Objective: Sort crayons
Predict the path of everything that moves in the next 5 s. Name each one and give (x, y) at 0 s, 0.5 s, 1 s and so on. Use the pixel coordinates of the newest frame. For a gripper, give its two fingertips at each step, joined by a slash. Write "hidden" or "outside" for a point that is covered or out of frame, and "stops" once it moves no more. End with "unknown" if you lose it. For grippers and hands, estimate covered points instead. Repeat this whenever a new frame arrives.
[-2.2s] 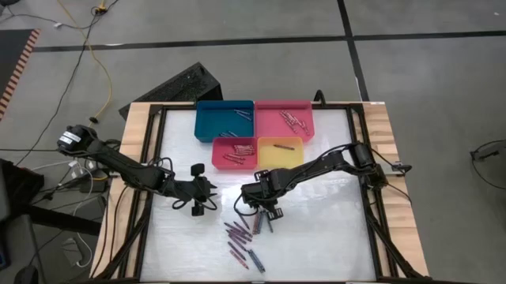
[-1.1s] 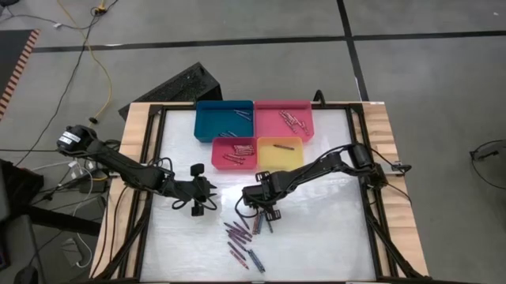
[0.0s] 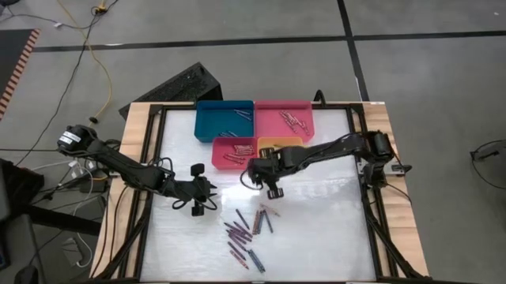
robot's right gripper: (264, 176)/(264, 176) (265, 144)/(265, 144) (265, 114)/(265, 114) (271, 112)/(271, 112) (275, 116)/(275, 116) (274, 116)/(276, 114) (258, 122)/(260, 120) (238, 177)/(239, 174) (254, 213)/(254, 209) (268, 220)/(269, 216) (268, 221)/(269, 218)

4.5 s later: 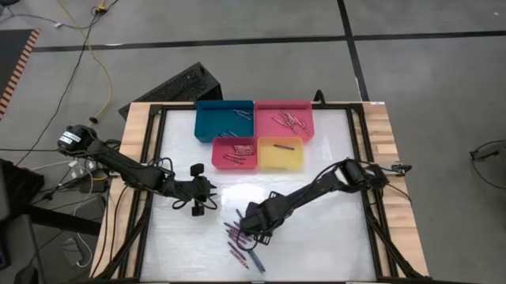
robot's right gripper: (268, 220)/(269, 216) (268, 221)/(269, 218) (267, 219)/(268, 215) (271, 220)/(273, 218) (269, 219)/(271, 216) (269, 221)/(270, 219) (270, 219)/(270, 219) (270, 209)/(270, 209) (258, 184)/(258, 184) (229, 155)/(229, 155) (226, 120)/(226, 120)

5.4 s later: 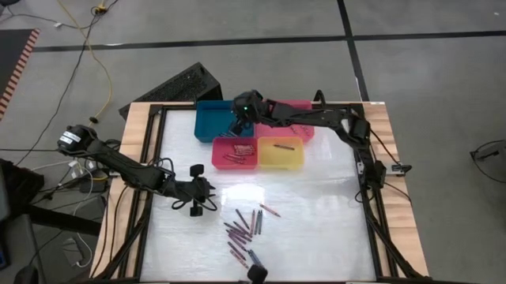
robot's right gripper: (234, 111)/(235, 110) (239, 119)/(239, 119) (242, 121)/(243, 119) (243, 119)/(244, 117) (258, 167)/(259, 164) (257, 227)/(255, 224) (258, 229)/(256, 226) (262, 229)/(259, 225) (261, 231)/(256, 225) (263, 230)/(257, 224) (268, 227)/(263, 222)

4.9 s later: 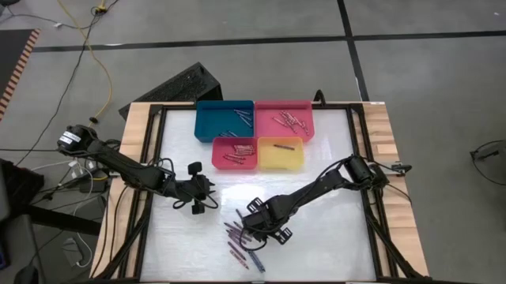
robot's right gripper: (268, 227)/(263, 222) (268, 228)/(263, 223) (265, 228)/(260, 223) (261, 223)/(257, 217) (262, 223)/(257, 217) (262, 223)/(258, 217) (266, 222)/(262, 216) (266, 220)/(264, 217) (265, 220)/(265, 220) (262, 217)/(262, 217) (254, 192)/(254, 191)

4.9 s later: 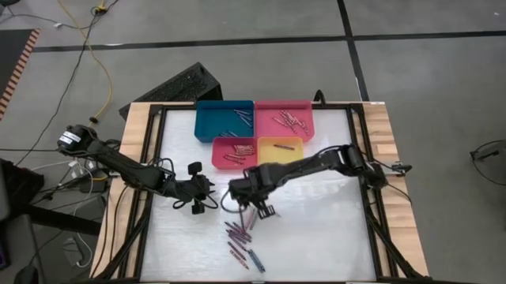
robot's right gripper: (256, 197)/(256, 197) (246, 169)/(246, 169) (235, 138)/(235, 138) (238, 118)/(239, 118) (243, 120)/(243, 120) (244, 124)/(246, 121) (246, 144)/(247, 141) (260, 200)/(259, 196) (259, 222)/(256, 219) stops

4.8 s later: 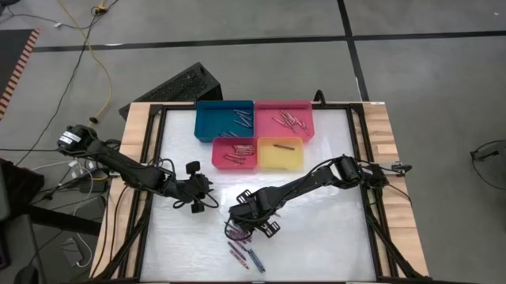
robot's right gripper: (257, 219)/(254, 216) (259, 220)/(256, 217) (258, 216)/(257, 215) (258, 219)/(258, 219) (260, 216)/(260, 216) (256, 199)/(256, 199) (246, 176)/(246, 176) (236, 142)/(236, 142) (238, 117)/(238, 117) (242, 119)/(243, 119) (242, 122)/(243, 119)

